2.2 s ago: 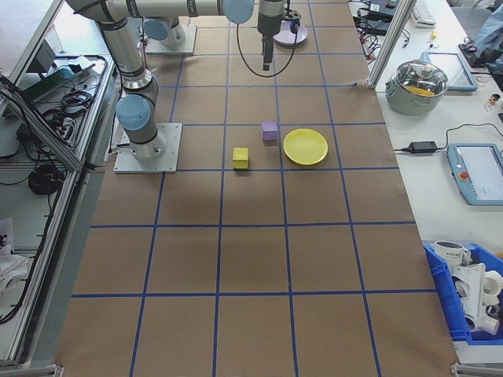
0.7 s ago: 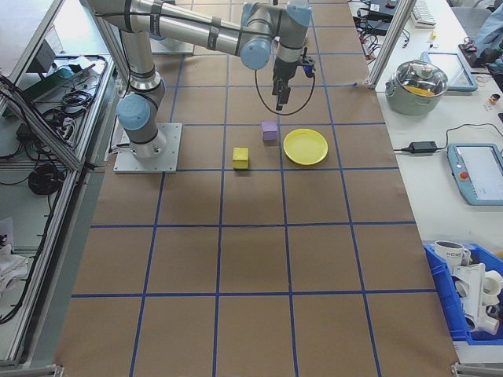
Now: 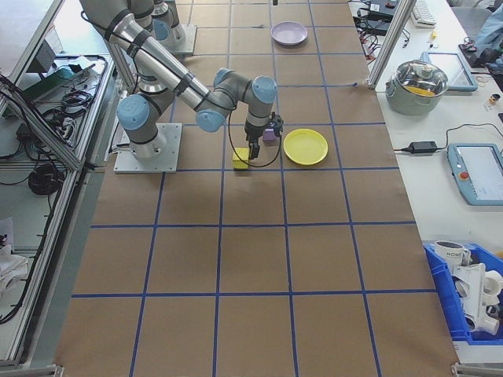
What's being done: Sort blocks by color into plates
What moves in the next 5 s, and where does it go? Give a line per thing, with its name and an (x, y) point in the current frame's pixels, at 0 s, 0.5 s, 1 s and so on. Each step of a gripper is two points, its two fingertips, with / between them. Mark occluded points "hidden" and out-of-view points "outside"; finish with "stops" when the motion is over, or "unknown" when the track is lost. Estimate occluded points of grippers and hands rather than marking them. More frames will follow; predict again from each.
yellow block: (240, 158) (241, 158) (261, 151) (280, 144) (296, 139) (304, 139) (308, 144) stops
robot's right gripper: (249, 141)/(252, 158) (245, 152)/(246, 165) (243, 158)/(243, 164) (261, 149)/(262, 155) (304, 134)/(306, 141) (308, 133)/(311, 144) (308, 131)/(312, 146) (301, 121)/(305, 135) (278, 115)/(281, 129) (269, 128)/(271, 138) (268, 127)/(269, 133)

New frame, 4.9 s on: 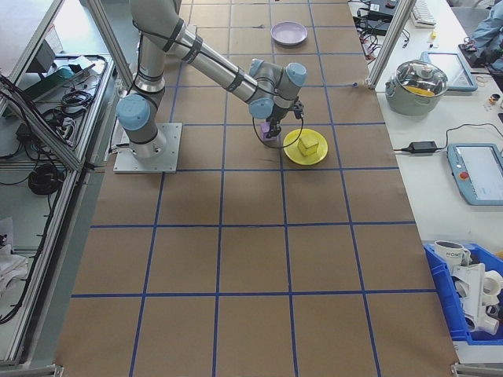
purple block: (270, 130) (269, 95) (265, 69) (264, 61) stops
robot's left gripper: outside/(278, 1) outside/(277, 1) outside/(277, 1) outside/(277, 2) outside/(277, 3) (270, 11)/(272, 23) (269, 32)/(270, 43) (266, 45)/(268, 56) (266, 55)/(266, 66) (267, 54)/(266, 65) (265, 65)/(265, 66)
robot's right gripper: (268, 129)/(269, 136) (270, 96)/(270, 104) (266, 63)/(265, 72) (263, 53)/(262, 67) (271, 49)/(270, 63) (275, 49)/(272, 62) (272, 48)/(268, 61) stops

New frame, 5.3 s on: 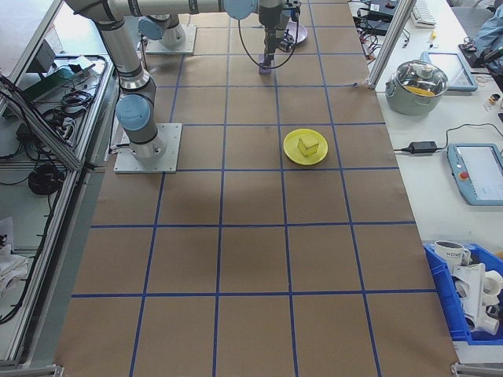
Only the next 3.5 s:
purple block: (266, 64) (273, 45) (281, 26) (288, 15) (291, 21) (294, 27) stops
robot's left gripper: (265, 66)/(265, 66) (265, 51)/(265, 51) (278, 19)/(278, 19) (288, 13)/(288, 13) (291, 12)/(292, 23) (292, 11)/(294, 21) outside/(290, 9) outside

